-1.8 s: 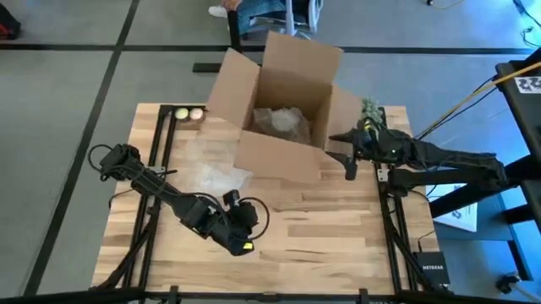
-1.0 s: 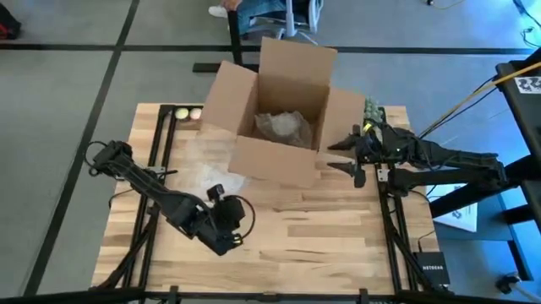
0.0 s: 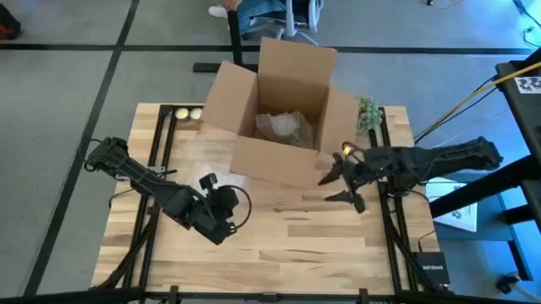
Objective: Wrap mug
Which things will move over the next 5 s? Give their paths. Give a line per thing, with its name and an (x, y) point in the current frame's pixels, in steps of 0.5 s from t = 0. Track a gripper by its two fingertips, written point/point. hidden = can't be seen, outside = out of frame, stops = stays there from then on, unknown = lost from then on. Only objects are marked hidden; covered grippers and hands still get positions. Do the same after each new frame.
left gripper: (222, 218)/(221, 203) (222, 218)/(221, 203) (222, 218)/(221, 203) (220, 217)/(219, 202) (210, 214)/(213, 200) (200, 211)/(207, 198) (203, 214)/(210, 201) (209, 216)/(212, 209) (220, 220)/(223, 213) stops
right gripper: (318, 184)/(325, 199) (316, 175)/(320, 190) (315, 166)/(316, 180) (313, 161)/(311, 175) (309, 174)/(308, 189) (306, 187)/(305, 203) stops

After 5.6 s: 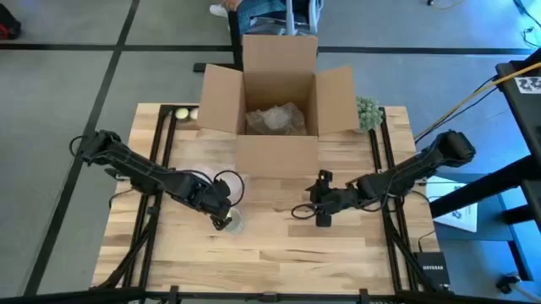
white mug: (232, 220) (235, 228) (263, 239) (280, 234) (286, 229) stops
left gripper: (226, 219)/(228, 213) (232, 226)/(236, 220) (259, 237)/(262, 232) (277, 232)/(280, 227) (281, 228)/(284, 221) (280, 228)/(285, 219) (267, 227)/(273, 214) (234, 218)/(241, 205) (206, 208)/(213, 197) (213, 214)/(217, 203) (212, 211)/(215, 202)
right gripper: (306, 189)/(305, 205) (306, 189)/(305, 205) (308, 188)/(309, 204) (318, 185)/(317, 201) (323, 184)/(321, 199) stops

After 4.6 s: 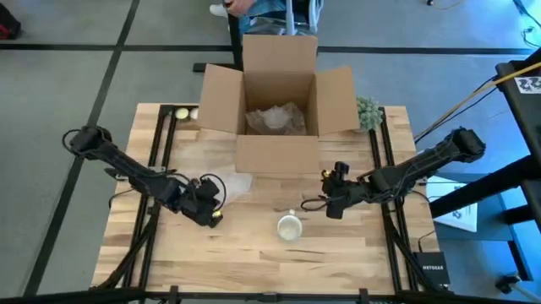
bubble wrap sheet: (219, 174) (220, 175) (222, 178) (225, 182) (232, 187) (237, 190) (237, 191) (239, 194) (246, 200) (256, 210) (265, 215)
left gripper: (214, 215)/(218, 204) (211, 210)/(215, 201) (213, 202)/(216, 195) (216, 193)/(219, 188) (230, 192)/(230, 186) (233, 189)/(232, 184) (225, 193)/(225, 188) (225, 200)/(226, 195) (235, 211)/(237, 207) (251, 227)/(252, 223) (258, 239)/(258, 234)
right gripper: (322, 184)/(320, 199) (322, 184)/(320, 199) (322, 184)/(320, 200) (321, 185)/(320, 200) (321, 185)/(320, 200) (321, 185)/(320, 200) (321, 185)/(320, 200) (318, 185)/(316, 200) (306, 187)/(307, 203) (293, 192)/(294, 209) (288, 193)/(289, 209)

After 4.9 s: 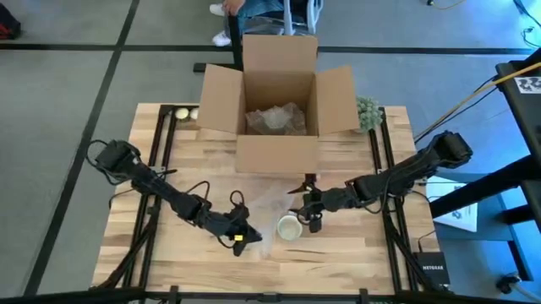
bubble wrap sheet: (265, 215) (265, 216) (267, 215) (273, 213) (276, 212) (278, 213) (277, 213) (278, 215) (279, 219) (280, 222) (281, 225)
left gripper: (261, 241)/(261, 236) (243, 230)/(243, 225) (227, 220)/(228, 214) (224, 217)/(225, 210) (224, 217)/(225, 210) (224, 217)/(225, 210) (225, 217)/(226, 210) (225, 218)/(227, 212) (225, 221)/(227, 215) (223, 232)/(225, 225) (221, 244)/(224, 237)
right gripper: (287, 193)/(288, 210) (291, 191)/(292, 205) (296, 189)/(298, 200) (310, 190)/(311, 195) (313, 193)/(316, 197) (303, 205)/(307, 214) (289, 206)/(291, 220) (292, 219)/(295, 226) (309, 231)/(312, 237) (298, 226)/(300, 231) (280, 216)/(281, 221)

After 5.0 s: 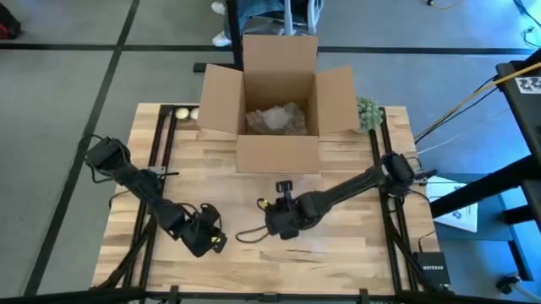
bubble wrap sheet: (281, 225) (281, 226) (281, 226) (282, 227) (287, 230) (289, 231) (289, 231) (289, 231) (290, 233) (286, 235) (286, 236)
left gripper: (221, 244)/(224, 237) (220, 250)/(222, 243) (227, 248)/(229, 241) (233, 239)/(236, 232) (241, 225)/(243, 218) (245, 226)/(249, 219) (248, 224)/(252, 216) (249, 223)/(253, 216) (257, 218)/(255, 211) (266, 216)/(263, 209) (284, 221)/(283, 214)
right gripper: (280, 216)/(281, 221) (287, 226)/(289, 231) (287, 215)/(289, 222) (292, 212)/(295, 224) (323, 210)/(325, 225) (353, 227)/(354, 241) (345, 223)/(347, 238) (334, 221)/(336, 233) (313, 225)/(314, 228) (287, 221)/(288, 224) (285, 220)/(286, 222)

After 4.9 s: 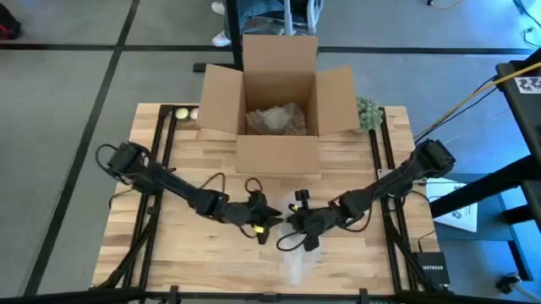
left gripper: (284, 220)/(282, 214) (286, 224)/(284, 214) (287, 227)/(286, 214) (288, 231)/(287, 216) (285, 233)/(284, 222) (287, 230)/(286, 223) stops
right gripper: (286, 220)/(287, 222) (283, 220)/(284, 222) (280, 220)/(281, 223) (277, 220)/(278, 223) (278, 220)/(279, 223) (277, 219)/(278, 224) (277, 218)/(280, 228) (277, 221)/(280, 233) (278, 216)/(281, 225) (280, 215)/(282, 224) (282, 221)/(284, 229)

